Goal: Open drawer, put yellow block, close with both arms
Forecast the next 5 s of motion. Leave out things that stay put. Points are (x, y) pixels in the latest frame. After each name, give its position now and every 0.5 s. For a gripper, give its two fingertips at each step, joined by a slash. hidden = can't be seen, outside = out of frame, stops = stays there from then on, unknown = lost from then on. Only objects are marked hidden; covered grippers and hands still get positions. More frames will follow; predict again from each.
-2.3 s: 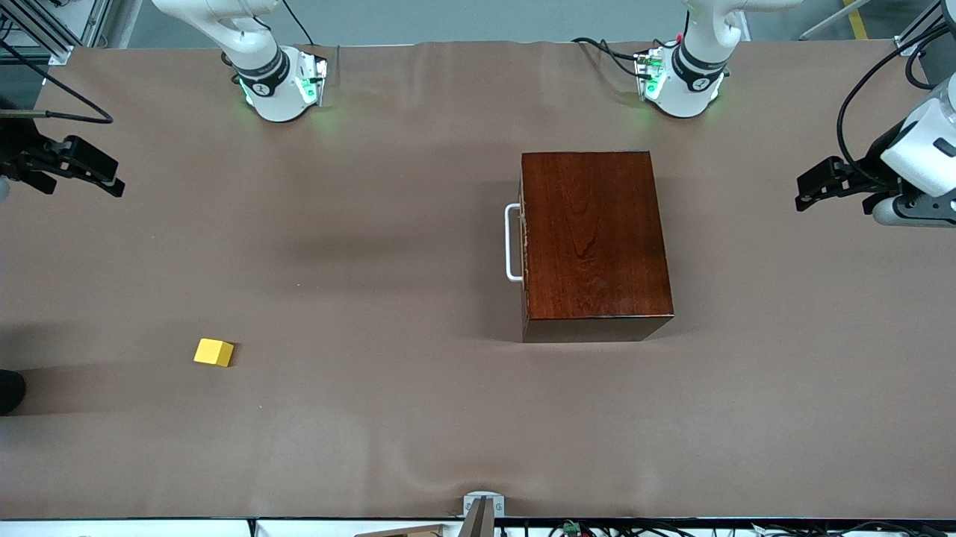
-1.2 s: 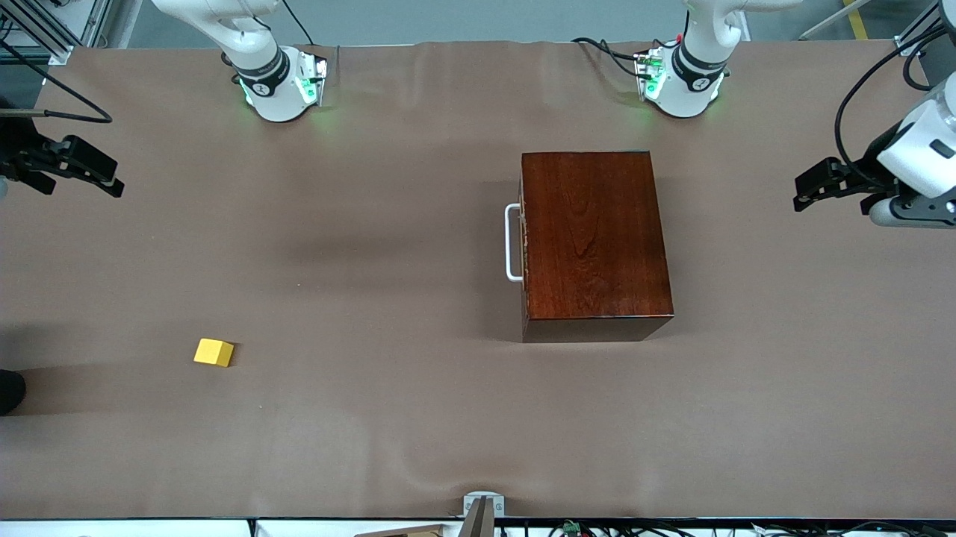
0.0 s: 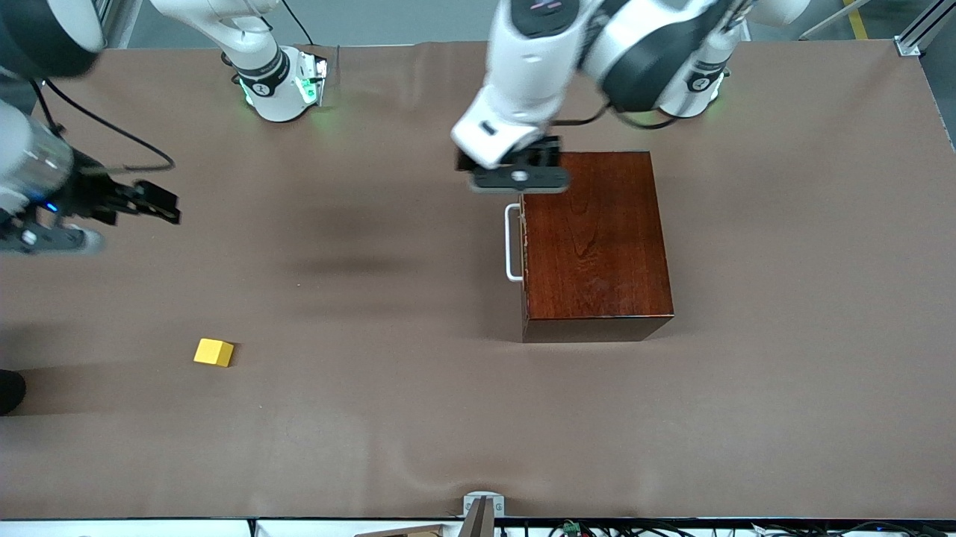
yellow block: (214, 352) (214, 352) (214, 352) (214, 352) (214, 352) (214, 352) (214, 352) (213, 352) (209, 354) (205, 355) (185, 356)
wooden drawer with white handle: (584, 245) (584, 245) (584, 245) (584, 245) (584, 245) (584, 245) (580, 245) (572, 245) (562, 245) (551, 245) (538, 245)
robot's left gripper: (474, 178)/(528, 178) (446, 204)/(492, 197) (460, 224)/(503, 220) (469, 233)/(510, 231) (473, 236)/(513, 234) (470, 238)/(510, 237) (465, 241)/(505, 240) (454, 243)/(494, 241) (441, 242)/(481, 242) (434, 242)/(475, 242) (420, 240)/(462, 241)
robot's right gripper: (119, 220)/(177, 218) (150, 252)/(202, 253) (152, 285)/(200, 289) (178, 300)/(222, 304) (189, 315)/(231, 320) (188, 330)/(227, 336) (185, 340)/(223, 348) (190, 348)/(228, 356) (201, 351)/(223, 355) (192, 356)/(216, 356) (172, 358)/(199, 353)

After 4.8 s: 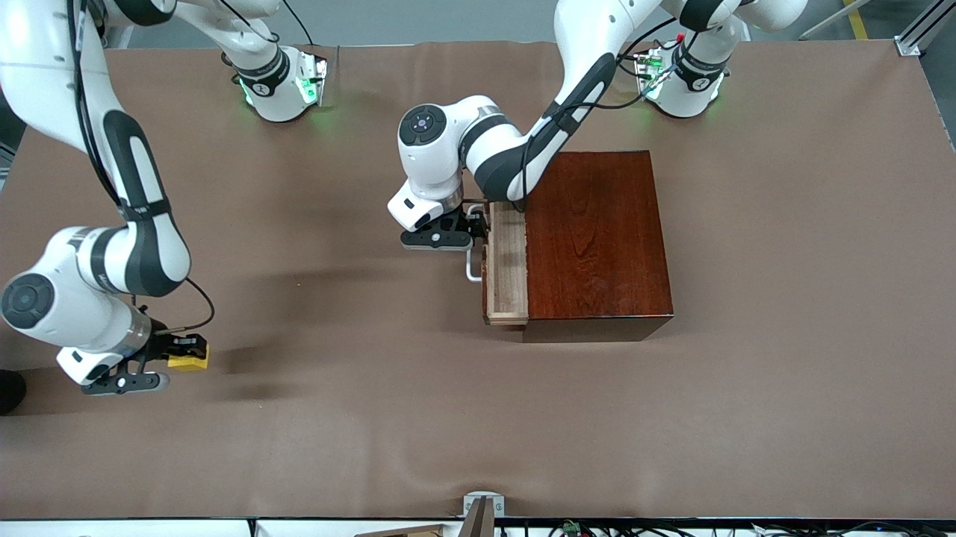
yellow block: (188, 355) (181, 358) (175, 359) (169, 361) (162, 363) (213, 346) (307, 314) (400, 282) (457, 268) (473, 262) (479, 260)
wooden drawer with white handle: (547, 245) (527, 245) (518, 245) (515, 245) stops
robot's left gripper: (429, 241)/(470, 242) (408, 239)/(450, 241) (400, 238)/(442, 241) (389, 235)/(432, 239) (389, 232)/(436, 230) (528, 211)/(584, 199) (677, 196)/(737, 187) (778, 209)/(840, 207) (789, 214)/(851, 214) (790, 223)/(852, 223) (789, 224)/(851, 224)
robot's right gripper: (175, 357)/(201, 354) (167, 360)/(194, 351) (159, 364)/(186, 350) (156, 366)/(182, 349) (148, 369)/(174, 351) (153, 366)/(175, 343) (267, 343)/(280, 316) (395, 294)/(396, 267) (456, 275)/(452, 250) (475, 271)/(471, 246) (481, 270)/(476, 246)

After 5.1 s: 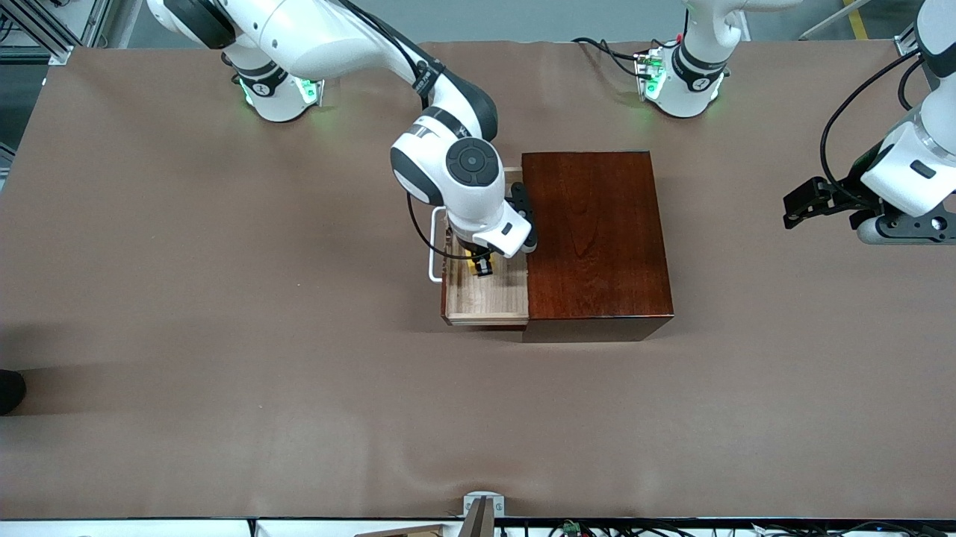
robot's left gripper: (789, 224)/(851, 224) (789, 224)/(851, 224) (789, 224)/(850, 224) (788, 224)/(849, 224) (787, 224)/(848, 224) (787, 224)/(848, 224) (707, 207)/(768, 218) (532, 126)/(580, 156) (432, 164)/(449, 205) (421, 212)/(423, 252) (434, 226)/(436, 266)
robot's right gripper: (481, 269)/(477, 246) (481, 273)/(476, 245) (483, 278)/(478, 237) (421, 299)/(426, 252) (319, 316)/(339, 266) (200, 311)/(240, 263) (101, 279)/(160, 244) (80, 230)/(143, 212) (82, 197)/(141, 191) (70, 191)/(125, 190) (72, 193)/(127, 193)

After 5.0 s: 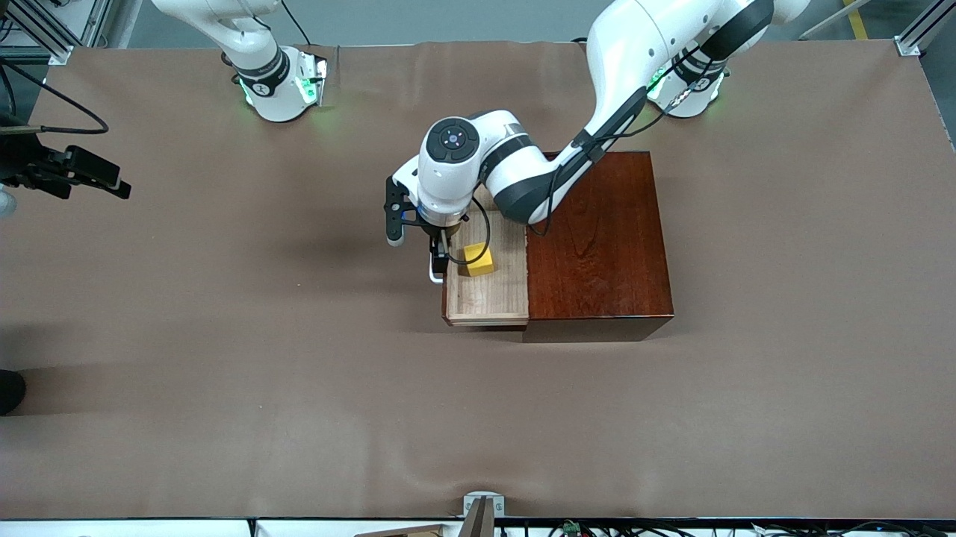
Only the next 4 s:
wooden drawer with white handle: (509, 245) (535, 245) (560, 245) (586, 245) stops
robot's left gripper: (434, 226)/(436, 266) (451, 226)/(453, 265) (500, 213)/(504, 253) (517, 209)/(521, 250) (490, 217)/(500, 256) (501, 207)/(534, 240) (657, 219)/(720, 236) (776, 205)/(841, 206) (797, 197)/(860, 196)
robot's right gripper: (72, 193)/(127, 193) (66, 193)/(122, 193) (49, 192)/(108, 194) (54, 189)/(113, 191) stops

